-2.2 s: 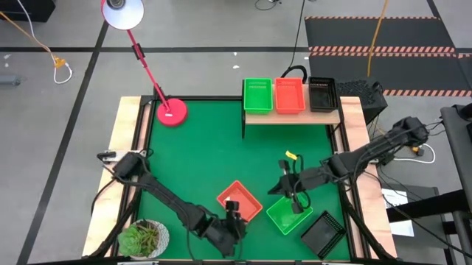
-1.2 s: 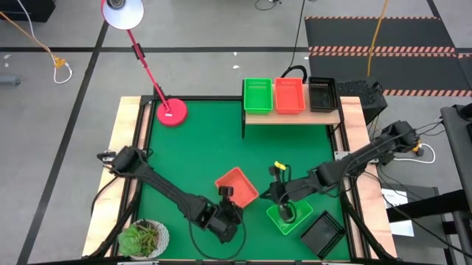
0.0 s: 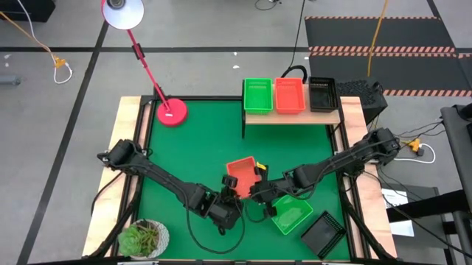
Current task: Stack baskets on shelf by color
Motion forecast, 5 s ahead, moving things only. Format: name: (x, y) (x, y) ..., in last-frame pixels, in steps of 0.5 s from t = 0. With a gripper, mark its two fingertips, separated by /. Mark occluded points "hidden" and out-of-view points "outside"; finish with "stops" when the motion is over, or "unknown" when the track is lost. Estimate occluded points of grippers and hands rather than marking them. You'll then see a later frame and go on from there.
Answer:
red plastic basket: (243, 177) (261, 143) (279, 109) (294, 82) (292, 83) (289, 86) (290, 88) stops
robot's left gripper: (239, 197)/(238, 201) (239, 189)/(238, 197) (248, 193)/(247, 202) (249, 191)/(248, 200) (249, 192)/(247, 201) (249, 192)/(247, 201) (248, 193)/(247, 202) (248, 193)/(247, 202) (254, 200)/(251, 209) (255, 220)/(251, 228) (265, 214)/(260, 222)
robot's right gripper: (248, 195)/(248, 194) (271, 174)/(271, 174) (289, 132)/(289, 132) (295, 103)/(295, 103) (291, 100)/(291, 99) (290, 102)/(290, 101) (289, 102)/(289, 101) (290, 104)/(290, 100) (293, 118)/(294, 112) (290, 143)/(291, 138) (283, 169)/(283, 163)

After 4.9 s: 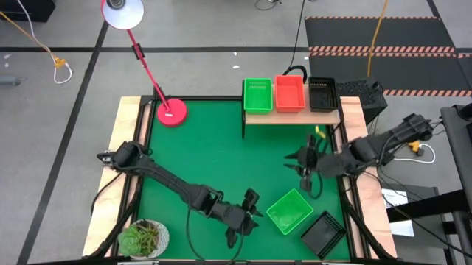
green plastic basket: (289, 211) (287, 209) (284, 207) (282, 205) (274, 164) (266, 122) (258, 80) (256, 77) (260, 89) (259, 92) (258, 93)
robot's left gripper: (263, 217)/(258, 225) (271, 215)/(266, 222) (272, 214)/(267, 221) (267, 216)/(267, 216) (260, 192)/(260, 192) (257, 144)/(257, 144) (253, 101)/(253, 101) (251, 96)/(251, 97) (255, 106)/(255, 106) (254, 103)/(254, 105) (253, 99)/(255, 108)
robot's right gripper: (283, 165)/(284, 159) (283, 185)/(283, 179) (284, 188)/(284, 181) (284, 188)/(284, 181) (288, 190)/(288, 184) (289, 188)/(289, 182) (289, 188)/(289, 181) (289, 188)/(289, 181) (289, 188)/(289, 181) (289, 188)/(289, 181) (285, 186)/(286, 179)

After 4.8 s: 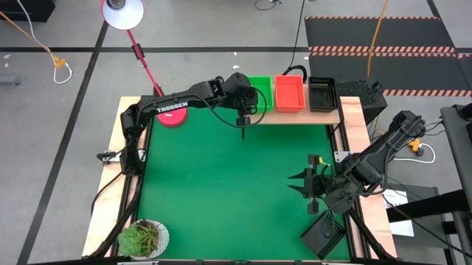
black plastic basket: (323, 235) (323, 235) (323, 235) (323, 235) (318, 229) (313, 222) (305, 208) (294, 166) (306, 113) (320, 86) (322, 84)
robot's left gripper: (254, 101)/(255, 108) (247, 105)/(248, 114) (253, 143)/(252, 148) (244, 149)/(244, 154) (235, 141)/(235, 146) (235, 140)/(235, 145) (234, 140)/(234, 145) (228, 142)/(228, 147) stops
robot's right gripper: (288, 185)/(288, 179) (278, 198)/(278, 192) (280, 231)/(281, 225) (301, 263)/(303, 253) (311, 262)/(313, 252) (312, 251)/(313, 247) (305, 231)/(305, 231) (298, 186)/(298, 185) (316, 132)/(316, 132) (327, 101)/(327, 101) (328, 97)/(328, 96)

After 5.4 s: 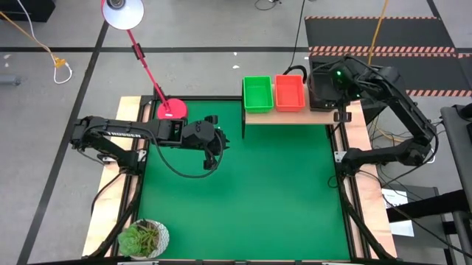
black plastic basket: (324, 82) (324, 86) (324, 88) (322, 91) stops
robot's left gripper: (230, 142)/(230, 147) (230, 142)/(230, 147) (230, 142)/(230, 147) (230, 142)/(230, 147) (230, 142)/(230, 147) (232, 145)/(232, 149) (228, 144)/(229, 149) (227, 156)/(227, 157) (223, 158)/(223, 158) (217, 157)/(217, 157) (209, 157)/(209, 157)
robot's right gripper: (329, 97)/(329, 97) (329, 99)/(329, 99) (328, 100)/(328, 99) (326, 103)/(326, 102) (323, 105)/(323, 104) (321, 108)/(323, 100) (285, 133)/(285, 133) (277, 158)/(277, 158) (280, 164)/(280, 164) (285, 165)/(285, 165) (287, 166)/(287, 166)

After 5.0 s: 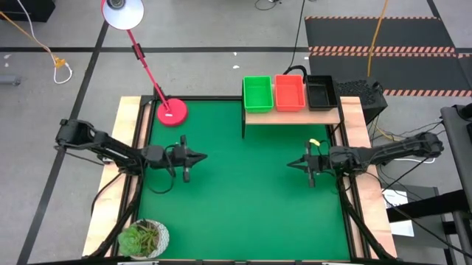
robot's left gripper: (208, 157)/(208, 157) (203, 155)/(203, 155) (199, 155)/(199, 155) (193, 159)/(193, 159) (186, 155)/(186, 155) (185, 153)/(185, 153) stops
robot's right gripper: (287, 165)/(287, 165) (291, 165)/(291, 165) (295, 163)/(295, 163) stops

